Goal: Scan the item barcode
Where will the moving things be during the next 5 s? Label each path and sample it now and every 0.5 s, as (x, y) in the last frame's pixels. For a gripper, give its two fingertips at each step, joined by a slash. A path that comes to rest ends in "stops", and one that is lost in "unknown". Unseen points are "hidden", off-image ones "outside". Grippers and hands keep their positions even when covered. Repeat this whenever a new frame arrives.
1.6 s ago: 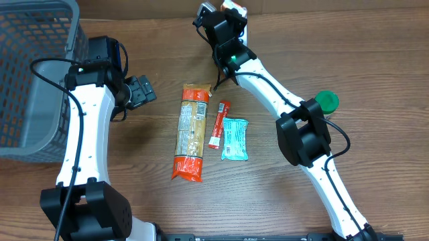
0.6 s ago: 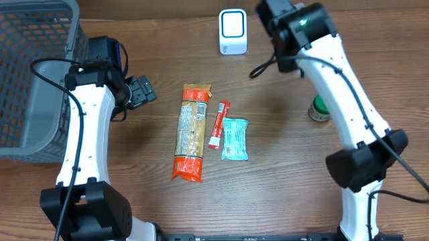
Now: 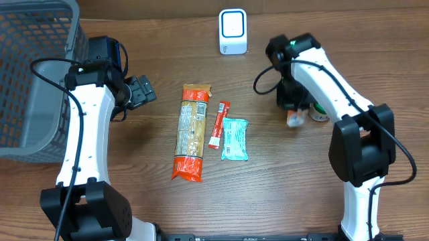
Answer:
small orange box: (296, 117) (299, 121) (301, 124) hidden hidden hidden (302, 125) stops
teal packet: (235, 139) (235, 139) (235, 139) (235, 139) (235, 139) (251, 158) (251, 161) (251, 161) (247, 162) (247, 158) (247, 157)
robot's right gripper: (298, 109)/(302, 109) (282, 117)/(303, 116) (243, 126)/(265, 127) (219, 129)/(239, 126) (228, 126)/(245, 123) (253, 144)/(274, 143) (262, 141)/(279, 142) (264, 160)/(264, 160) (260, 180)/(260, 180) (248, 169)/(249, 169) (260, 141)/(276, 141)

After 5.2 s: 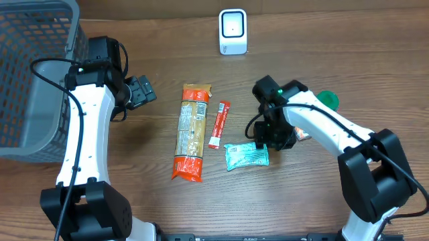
teal packet: (247, 157) (246, 148) (246, 139) (246, 131) (244, 137) (245, 94) (257, 49) (251, 26) (246, 14) (244, 19) (240, 22)
robot's right gripper: (259, 149)/(275, 148) (255, 156)/(262, 156) (259, 145)/(260, 145) (260, 127)/(261, 127) (258, 132)/(259, 131) (262, 90)/(263, 90) (279, 38)/(279, 37) (254, 14)/(255, 14) (250, 12)/(250, 11) (248, 20)/(248, 19) (244, 28)/(244, 28)

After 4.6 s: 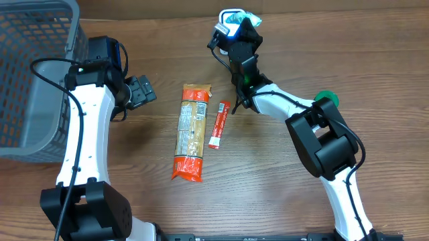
teal packet: (243, 19) (240, 23) (236, 27) (233, 31) (260, 25) (267, 131) (271, 141) (271, 141) (273, 147) (281, 155) (288, 161)
robot's right gripper: (248, 21)/(248, 21) (244, 28)/(244, 28) (237, 37)/(237, 37) (238, 33)/(238, 33) (263, 27)/(263, 26) (276, 120)/(276, 120) (262, 119)/(274, 111) (256, 110)/(257, 110) (263, 127)/(264, 127) (270, 155)/(277, 154) (270, 155)/(286, 153)

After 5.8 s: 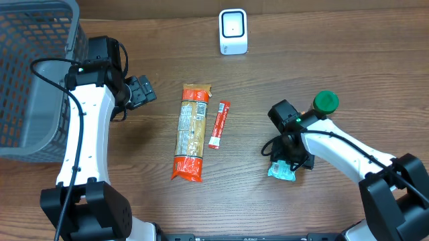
small orange box: (302, 125) (303, 123) (305, 122) hidden hidden hidden (320, 121) stops
teal packet: (285, 159) (286, 151) (286, 142) (288, 143) (292, 144) (304, 145) stops
red stick sachet: (219, 125) (219, 125) (219, 125) (219, 125) (219, 125) (219, 125) (219, 125) (220, 125) (221, 125) (224, 130) (242, 135)
robot's right gripper: (279, 159)/(300, 163) (276, 147)/(295, 145) (273, 132)/(300, 129) (268, 136)/(277, 135) (281, 141)/(289, 140) (280, 129)/(295, 127) (220, 114)/(220, 114) (207, 136)/(208, 135) (211, 135)/(212, 135) (217, 141)/(217, 141) (246, 150)/(247, 149)

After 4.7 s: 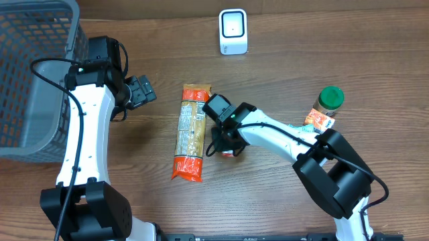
red stick sachet: (227, 133) (253, 137) (254, 136) (255, 135) (256, 135) (254, 137) stops
robot's right gripper: (225, 145)/(227, 145) (260, 145)/(260, 145) (258, 128)/(260, 127) (267, 110)/(267, 110) (256, 125)/(256, 125) (250, 130)/(253, 129) (264, 124)/(280, 122) (266, 137)/(281, 135) (268, 137)/(280, 136) (270, 135)/(282, 134) (265, 136)/(277, 135)

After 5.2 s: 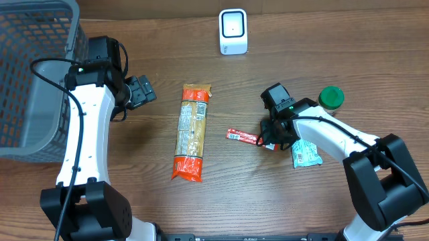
robot's right gripper: (265, 138)/(279, 136) (266, 140)/(280, 138) (266, 143)/(280, 142) (265, 144)/(277, 142) (267, 146)/(280, 144) (263, 147)/(276, 144) (265, 149)/(277, 146) (267, 149)/(275, 147) (270, 144)/(270, 144) (262, 142)/(262, 142) (261, 149)/(261, 149)

